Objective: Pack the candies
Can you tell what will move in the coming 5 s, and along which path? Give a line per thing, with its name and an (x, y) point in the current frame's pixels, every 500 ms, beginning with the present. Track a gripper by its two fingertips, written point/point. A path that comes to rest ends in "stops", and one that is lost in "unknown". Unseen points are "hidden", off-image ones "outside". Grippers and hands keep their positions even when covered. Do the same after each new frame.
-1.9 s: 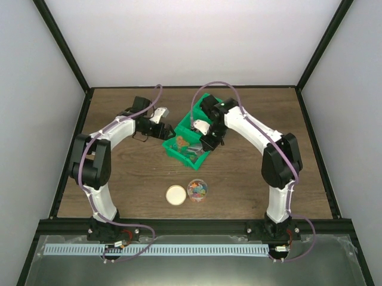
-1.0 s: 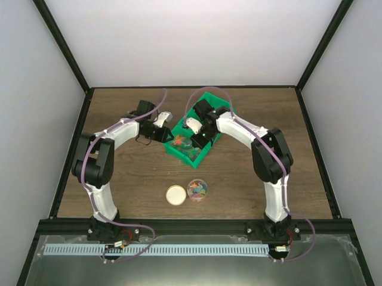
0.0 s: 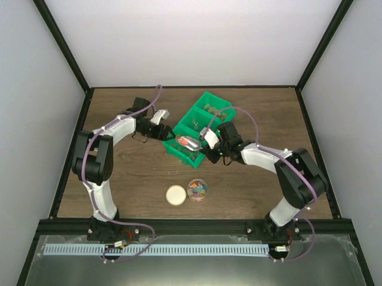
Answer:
metal scoop: (193, 145) (199, 140) (207, 157) (215, 173) (216, 179) (215, 179) (215, 173) (219, 138) (237, 136) (247, 134) (247, 133)
orange candies: (183, 142) (202, 142) (210, 158) (218, 174) (219, 180) (211, 185) (195, 189) stops
robot's left gripper: (165, 135)/(175, 137) (161, 130)/(173, 133) (160, 130)/(173, 133) (160, 130)/(173, 133) (160, 130)/(172, 133) (160, 129)/(173, 132) (160, 129)/(173, 132) (153, 119)/(167, 124) (135, 101)/(154, 105) (132, 107)/(151, 112) (138, 122)/(153, 131)
robot's right gripper: (201, 151)/(202, 150) (210, 146)/(210, 144) (221, 168)/(221, 166) (229, 175)/(229, 173) (228, 174)/(228, 173) (227, 173)/(226, 171) (226, 171)/(226, 170) (231, 140)/(232, 139) (247, 135)/(248, 134) (248, 142)/(252, 142) (243, 142)/(256, 140)

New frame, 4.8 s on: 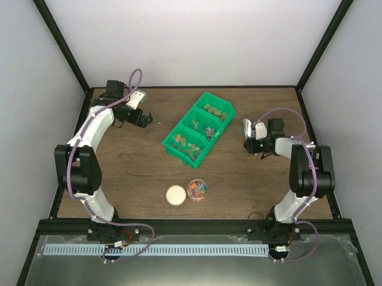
round gold lid: (176, 195) (176, 195) (176, 195) (176, 195) (176, 195) (175, 195) (169, 178) (181, 131) (198, 110) (202, 116) (202, 116)
robot's left gripper: (134, 113)/(152, 120) (142, 129)/(156, 138) (142, 127)/(155, 137) (135, 136)/(150, 148) (113, 124)/(132, 129) (111, 127)/(131, 131) (109, 127)/(130, 131) (117, 84)/(134, 91) (172, 88)/(185, 114) (195, 102)/(207, 130) (199, 102)/(211, 128)
robot's right gripper: (245, 145)/(254, 144) (241, 129)/(259, 124) (232, 119)/(247, 108) (187, 159)/(189, 142) (179, 185)/(178, 174) (176, 191)/(175, 185) (173, 184)/(173, 184) (191, 96)/(191, 96) (198, 112)/(198, 112) (201, 116)/(201, 116) (202, 116)/(202, 116)

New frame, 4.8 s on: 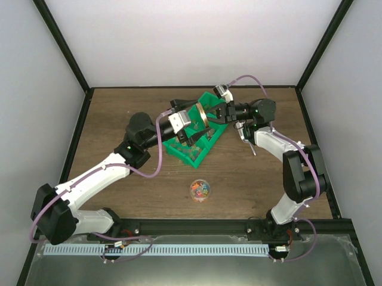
round gold lid: (202, 116) (201, 120) (193, 155) (194, 182) (196, 183) (198, 185) (199, 184) (197, 180) (197, 177) stops
clear candy jar: (200, 190) (200, 190) (200, 190) (200, 190) (200, 190) (200, 190) (199, 188) (197, 184) (197, 181) stops
robot's left gripper: (198, 101)/(211, 128) (199, 106)/(210, 131) (190, 144)/(193, 166) (193, 175)/(193, 195) (196, 175)/(197, 194) (201, 177)/(201, 197) (199, 176)/(201, 195) (195, 169)/(198, 187) (196, 168)/(200, 187) (197, 168)/(201, 188) (196, 162)/(200, 182)
robot's right gripper: (202, 116)/(202, 116) (205, 113)/(202, 116) (215, 127)/(220, 130) (215, 164)/(221, 171) (211, 172)/(216, 179) (207, 180)/(212, 187) (205, 176)/(208, 182) (202, 166)/(206, 174) (205, 170)/(211, 177) (205, 175)/(210, 180) (205, 176)/(210, 181)

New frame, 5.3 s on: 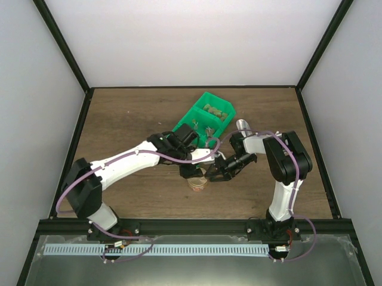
round gold lid: (198, 176) (198, 176) (198, 176) (198, 176) (198, 176) (197, 175) (197, 174) (193, 175) (186, 176) (179, 178) (177, 177)
clear candy jar: (198, 181) (198, 181) (198, 181) (198, 181) (198, 181) (197, 180) (197, 179) (193, 179) (186, 180) (179, 181) (179, 181)
robot's left gripper: (201, 164)/(202, 176) (199, 177)/(199, 184) (193, 160)/(196, 181) (183, 135)/(194, 157) (182, 149)/(189, 171) (183, 148)/(190, 169) (182, 144)/(189, 165) (179, 147)/(184, 168) (175, 157)/(177, 178) (173, 165)/(174, 185) (173, 166)/(174, 186)
robot's right gripper: (205, 176)/(210, 181) (205, 177)/(210, 181) (206, 163)/(211, 167) (218, 139)/(229, 130) (204, 181)/(216, 168) (198, 187)/(210, 171) (196, 191)/(208, 174) (192, 189)/(202, 173) (185, 191)/(191, 175) (179, 191)/(185, 173) (176, 190)/(183, 173)

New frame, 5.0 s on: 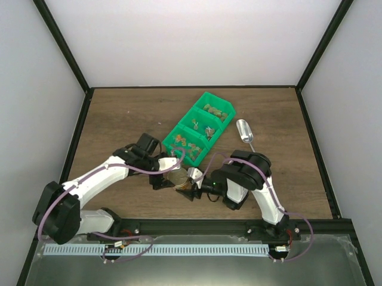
robot's left gripper: (173, 166)/(174, 186) (175, 168)/(178, 187) (177, 167)/(178, 185) (181, 164)/(175, 184) (174, 167)/(177, 189) (176, 165)/(184, 185) (178, 168)/(183, 187) (184, 170)/(179, 190) (173, 167)/(178, 188) (177, 170)/(184, 189) (177, 171)/(184, 189)

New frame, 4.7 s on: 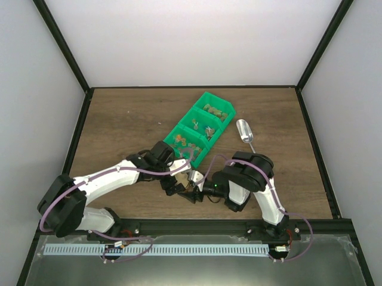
round gold lid: (181, 179) (181, 179) (182, 181) (182, 181) (181, 177) (182, 173) (182, 173) (182, 182) (181, 179) (182, 172) (183, 170)
clear candy jar: (182, 183) (182, 183) (182, 184) (182, 185) (182, 181) (183, 177) (183, 177) (182, 185) (182, 183) (182, 177) (184, 175)
robot's left gripper: (178, 171)/(185, 190) (178, 170)/(184, 188) (183, 171)/(179, 191) (182, 167)/(174, 187) (174, 161)/(180, 181) (177, 164)/(186, 182) (177, 165)/(185, 181) (182, 172)/(176, 191) (179, 163)/(174, 184) (176, 160)/(184, 178) (177, 162)/(186, 178)
robot's right gripper: (178, 193)/(183, 177) (178, 192)/(183, 176) (179, 194)/(183, 177) (179, 192)/(185, 176) (179, 190)/(185, 175) (178, 185)/(186, 171) (178, 184)/(186, 170) (179, 195)/(184, 178) (179, 193)/(184, 177) (177, 184)/(185, 170) (177, 181)/(185, 168)

